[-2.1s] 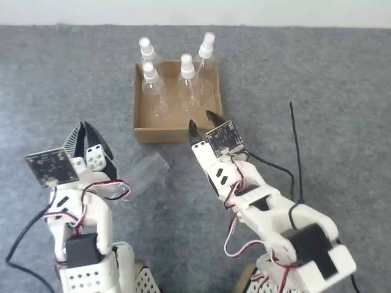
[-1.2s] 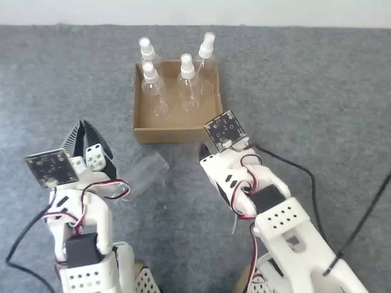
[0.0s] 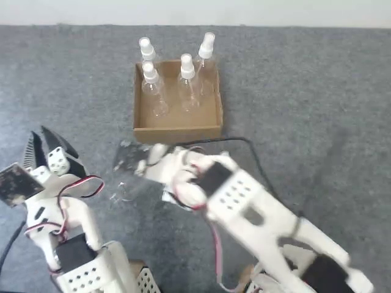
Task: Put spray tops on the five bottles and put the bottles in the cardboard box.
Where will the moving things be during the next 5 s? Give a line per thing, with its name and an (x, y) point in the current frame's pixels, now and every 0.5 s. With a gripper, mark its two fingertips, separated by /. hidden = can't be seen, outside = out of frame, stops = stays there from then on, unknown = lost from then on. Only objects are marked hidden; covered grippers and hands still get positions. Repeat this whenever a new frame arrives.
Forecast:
clear plastic bottle: (143, 176) (143, 176) hidden hidden hidden hidden (152, 169) (159, 159) (168, 157) (191, 155) (236, 152)
left gripper: (32, 131)/(42, 126) (5, 144)/(11, 136) (0, 157)/(3, 149) (0, 170)/(1, 162) (0, 172)/(0, 165) (0, 160)/(0, 154) (0, 150)/(1, 143) (2, 144)/(9, 136) (8, 143)/(15, 135) stops
right gripper: (160, 185)/(164, 164) (151, 190)/(148, 165) (149, 190)/(143, 166) (149, 189)/(140, 167) (150, 188)/(140, 166) (152, 186)/(144, 163) (156, 182)/(149, 158) (164, 174)/(158, 148) (170, 175)/(169, 147) (189, 172)/(195, 144) (233, 167)/(244, 142)

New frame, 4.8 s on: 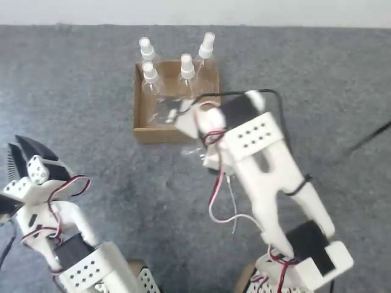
clear plastic bottle: (214, 155) (270, 147) (283, 171) (283, 179) (284, 180) (287, 183) stops
right gripper: (212, 170)/(220, 144) (265, 162)/(280, 139) (275, 183)/(292, 161) (273, 190)/(292, 167) (272, 189)/(292, 164) (266, 184)/(289, 159) (263, 184)/(285, 159) (259, 188)/(282, 163) (258, 191)/(281, 164) (261, 193)/(283, 166) (263, 194)/(284, 167)

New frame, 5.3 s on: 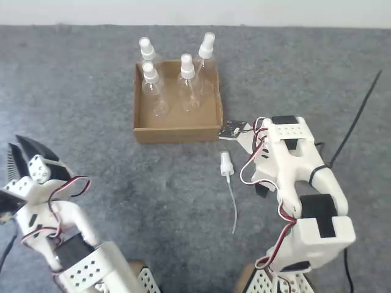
clear plastic bottle: (287, 183) (276, 178) (262, 171) (248, 166) (242, 166) (239, 167) (237, 164) (236, 161) (241, 161) (247, 160) (237, 165)
left gripper: (9, 143)/(17, 135) (9, 143)/(17, 135) (9, 143)/(17, 135) (9, 143)/(17, 135) (10, 142)/(18, 134) (14, 141)/(22, 133) (20, 139)/(28, 131) (42, 129)/(51, 125) (108, 114)/(118, 112) (147, 109)/(158, 110) (171, 122)/(182, 124)
right gripper: (263, 195)/(283, 167) (255, 188)/(275, 164) (245, 181)/(266, 159) (230, 173)/(256, 153) (220, 168)/(249, 153) (219, 169)/(247, 154) (217, 161)/(245, 150) (216, 157)/(244, 148) (221, 154)/(249, 146) (226, 152)/(254, 145) (218, 159)/(243, 148)

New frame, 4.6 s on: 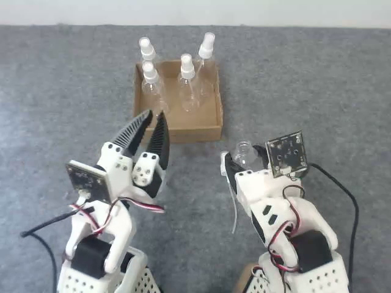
clear plastic bottle: (248, 160) (235, 167) (227, 170) (243, 163) (258, 157) (274, 151) (293, 145) (306, 142) stops
white spray top with tube: (229, 178) (229, 178) (229, 178) (229, 178) (229, 178) (229, 178) (229, 178) (229, 178) (229, 178) (226, 179) (217, 181)
left gripper: (151, 110)/(162, 110) (176, 125)/(186, 127) (205, 144)/(213, 151) (201, 146)/(211, 153) (197, 149)/(208, 156) (192, 151)/(205, 159) (205, 148)/(217, 154) (214, 156)/(230, 160) (218, 163)/(233, 166) (218, 168)/(231, 170) (215, 169)/(225, 172)
right gripper: (227, 153)/(254, 145) (216, 161)/(240, 148) (207, 169)/(230, 152) (223, 159)/(248, 146) (239, 149)/(265, 140) (255, 139)/(283, 134) (276, 130)/(305, 129) (291, 127)/(319, 129) stops

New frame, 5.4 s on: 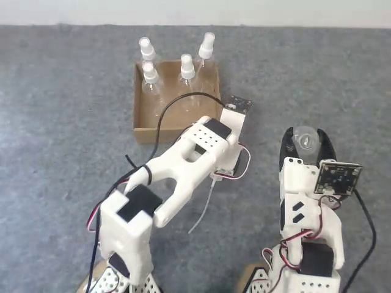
clear plastic bottle: (306, 142) (306, 142) (279, 149) (252, 157) (231, 169) (218, 179) (210, 186) (205, 189) (202, 187) (198, 190) (197, 190)
white spray top with tube: (213, 182) (211, 178) (194, 160) (177, 145) (163, 136) (156, 133) (147, 134) (137, 134) (147, 134) (143, 135) (164, 144)
left gripper: (213, 169)/(222, 172) (211, 164)/(221, 167) (191, 145)/(201, 147) (172, 129)/(185, 131) (156, 121)/(172, 121) (146, 119)/(162, 118) (136, 121)/(153, 119) (124, 125)/(143, 123) (135, 125)/(154, 124) (130, 126)/(151, 125) (151, 133)/(172, 136)
right gripper: (291, 127)/(319, 129) (291, 127)/(319, 129) (261, 137)/(288, 134) (233, 150)/(258, 140) (212, 165)/(235, 150) (200, 178)/(220, 161) (193, 187)/(211, 168) (189, 191)/(206, 171) (185, 191)/(202, 170) (180, 192)/(197, 171) (179, 192)/(195, 172)

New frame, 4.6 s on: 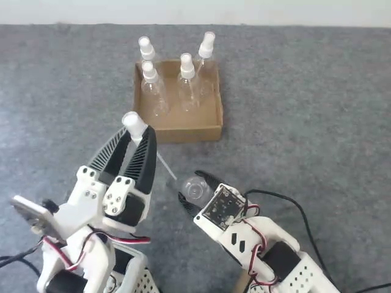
clear plastic bottle: (197, 190) (197, 190) (198, 190) (199, 188) (202, 187) (204, 185) (206, 183) (208, 183) (211, 181) (215, 179) (217, 177)
white spray top with tube: (142, 136) (169, 146) (176, 143) (183, 152) (193, 163) (205, 174) (209, 182) (208, 184) (212, 182) (215, 181) (217, 179)
left gripper: (128, 126)/(150, 126) (156, 135)/(178, 139) (165, 132)/(185, 136) (173, 138)/(192, 144) (187, 149)/(203, 157) (204, 160)/(216, 171) (210, 167)/(223, 187) (199, 165)/(215, 181) (191, 160)/(208, 171) (173, 152)/(190, 160) (143, 141)/(160, 145)
right gripper: (179, 192)/(195, 172) (179, 192)/(195, 172) (179, 192)/(196, 171) (181, 190)/(198, 169) (184, 189)/(201, 168) (187, 187)/(205, 166) (190, 185)/(209, 164) (191, 184)/(210, 164) (195, 181)/(213, 162) (198, 178)/(217, 160) (200, 176)/(220, 159)

